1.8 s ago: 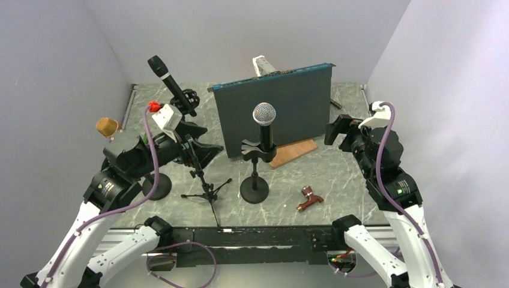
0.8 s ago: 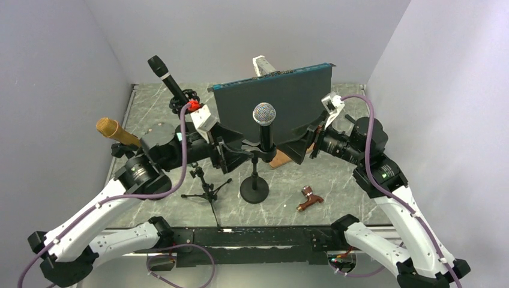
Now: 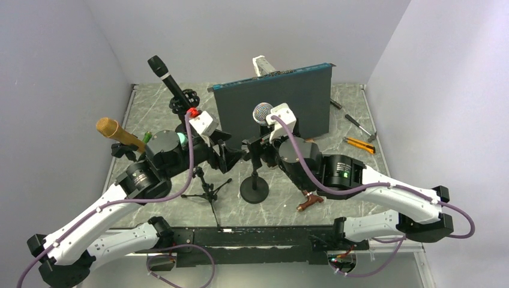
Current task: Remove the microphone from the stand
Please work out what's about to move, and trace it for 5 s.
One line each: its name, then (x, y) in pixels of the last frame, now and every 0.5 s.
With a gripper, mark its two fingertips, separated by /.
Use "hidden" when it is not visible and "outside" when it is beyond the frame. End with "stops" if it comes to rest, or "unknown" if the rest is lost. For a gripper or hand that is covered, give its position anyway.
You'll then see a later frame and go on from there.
black microphone with silver mesh head: (264, 130) (263, 131) (262, 133) (262, 134) (275, 122) (291, 105) (321, 123) (349, 156) (350, 163) (350, 167) (350, 168)
robot's left gripper: (231, 136)/(245, 151) (234, 142)/(246, 160) (243, 141)/(250, 164) (251, 149)/(255, 168) (248, 152)/(251, 161) (248, 149)/(252, 162) (248, 148)/(252, 162) (248, 148)/(253, 162) (248, 148)/(253, 163) (247, 148)/(253, 163) (246, 145)/(254, 168)
robot's right gripper: (249, 144)/(275, 130) (258, 134)/(268, 130) (256, 139)/(265, 132) (255, 140)/(264, 133) (255, 140)/(264, 133) (265, 112)/(276, 106) (335, 111)/(346, 112) (348, 151)/(354, 158) (348, 163)/(349, 171) (349, 160)/(349, 175) (347, 154)/(353, 175)

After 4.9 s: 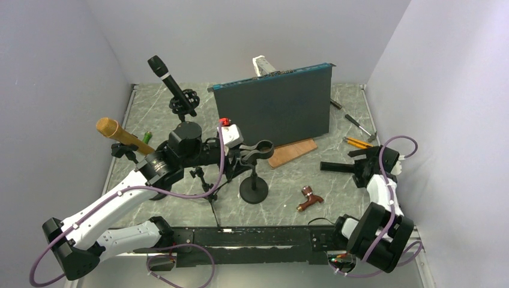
round-base stand with clip: (255, 173) (255, 173) (255, 173) (255, 173) (255, 175) (263, 171) (283, 166) (296, 163) (300, 163) stops
robot's left gripper: (246, 147)/(253, 166) (246, 145)/(254, 170) (231, 139)/(242, 167) (228, 137)/(240, 165) (228, 137)/(240, 165) (228, 137)/(240, 165) (226, 137)/(238, 165) (219, 135)/(233, 163) (207, 133)/(224, 161) (198, 128)/(218, 153) (152, 146)/(173, 163)
robot's right gripper: (349, 154)/(354, 175) (304, 133)/(320, 140) (273, 145)/(282, 141) (254, 150)/(263, 147) (256, 162)/(262, 163) (261, 155)/(268, 157) (291, 147)/(298, 151) (300, 144)/(310, 149) (309, 129)/(328, 134) (251, 141)/(270, 133) (202, 168)/(216, 159)

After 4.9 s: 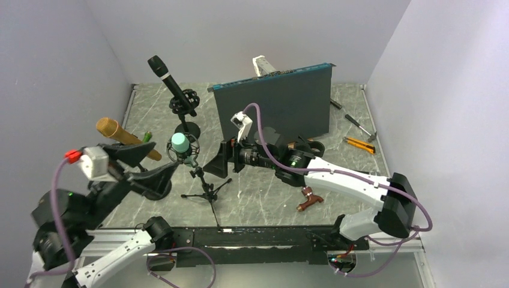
mint green microphone: (184, 152) (185, 147) (185, 149) (190, 149) (196, 143) (190, 147) (193, 142) (182, 138) (176, 136) (170, 138) (170, 138)
black tripod stand with shock mount: (200, 178) (199, 179) (200, 180) (204, 179) (207, 177) (204, 177) (205, 175) (198, 170) (192, 161) stops
robot's left gripper: (156, 142)/(178, 160) (149, 166)/(169, 176) (163, 170)/(184, 178) (169, 165)/(190, 173) (182, 160)/(203, 169) (181, 165)/(200, 173) (191, 166)/(209, 173) (192, 168)/(208, 177) (186, 168)/(205, 176) (175, 164)/(195, 172) (173, 165)/(194, 173)
robot's right gripper: (203, 168)/(218, 158) (189, 168)/(196, 166) (190, 171)/(194, 169) (207, 161)/(209, 158) (208, 162)/(210, 159) (203, 164)/(205, 160) (205, 165)/(208, 160) (209, 168)/(220, 150) (203, 184)/(219, 169) (180, 160)/(198, 151) (187, 168)/(198, 162)

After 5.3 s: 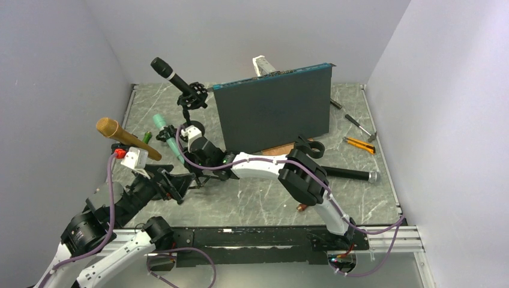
mint green microphone: (169, 138) (161, 145) (164, 149) (179, 142) (170, 136) (175, 137) (175, 129) (180, 121) (209, 121) (218, 132) (212, 132)
black tripod stand with shock mount: (189, 159) (185, 163) (193, 166) (206, 163) (203, 162) (205, 164) (201, 163) (197, 157) (215, 157) (223, 161) (219, 162)
robot's left gripper: (173, 165)/(194, 173) (173, 166)/(194, 173) (170, 165)/(190, 172) (176, 163)/(197, 158) (182, 158)/(203, 149) (183, 144)/(197, 138) (196, 136)/(197, 136) (192, 137)/(192, 137) (219, 143)/(220, 144) (226, 156)/(228, 157) (217, 157)/(226, 165)
robot's right gripper: (185, 166)/(189, 163) (181, 170)/(186, 167) (191, 171)/(194, 169) (204, 168)/(207, 165) (200, 168)/(203, 164) (204, 172)/(207, 168) (204, 170)/(210, 163) (206, 179)/(222, 161) (227, 177)/(245, 162) (234, 177)/(253, 163) (236, 178)/(254, 164)

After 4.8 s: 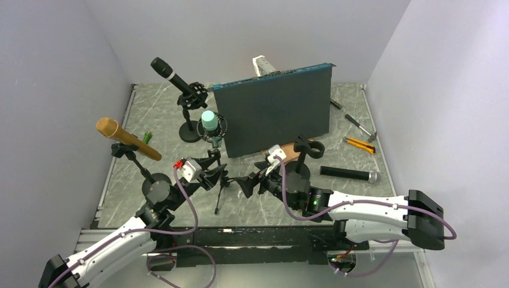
mint green microphone: (212, 132) (212, 132) (212, 132) (212, 132) (212, 132) (212, 132) (212, 132) (212, 132) (212, 131) (209, 121) (204, 112)
robot's left gripper: (218, 156)/(226, 163) (214, 156)/(225, 166) (197, 149)/(217, 166) (186, 131)/(211, 148) (189, 109)/(216, 122) (205, 110)/(226, 120) (209, 111)/(220, 117) (207, 112)/(221, 121) (210, 114)/(221, 121) (208, 110)/(219, 117) (194, 84)/(207, 93)
robot's right gripper: (236, 177)/(254, 164) (235, 179)/(254, 165) (221, 177)/(239, 166) (220, 177)/(231, 171) (216, 181)/(228, 171) (215, 176)/(228, 166) (217, 177)/(231, 167) (218, 177)/(232, 168) (218, 178)/(232, 168) (220, 179)/(233, 170) (226, 173)/(242, 161)

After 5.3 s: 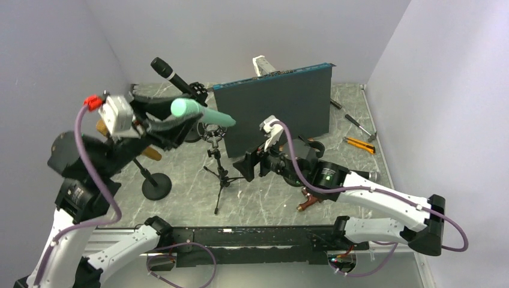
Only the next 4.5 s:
mint green microphone: (202, 112) (229, 132) (243, 145) (285, 146) (384, 148) (392, 152) (381, 186) (371, 193) stops
robot's left gripper: (191, 96)/(202, 110) (231, 118)/(235, 133) (244, 128)/(244, 141) (222, 111)/(230, 123) (219, 108)/(228, 119) (227, 104)/(236, 116) (218, 107)/(230, 118) (213, 107)/(225, 117) (204, 113)/(217, 124) (185, 126)/(198, 133)
robot's right gripper: (234, 164)/(251, 150) (239, 157)/(253, 138) (246, 159)/(249, 154) (280, 145)/(288, 140) (369, 148)/(377, 152) (391, 152)/(398, 159) (385, 184)/(388, 192) (370, 191)/(372, 199) (370, 181)/(376, 203) (353, 123)/(371, 142)

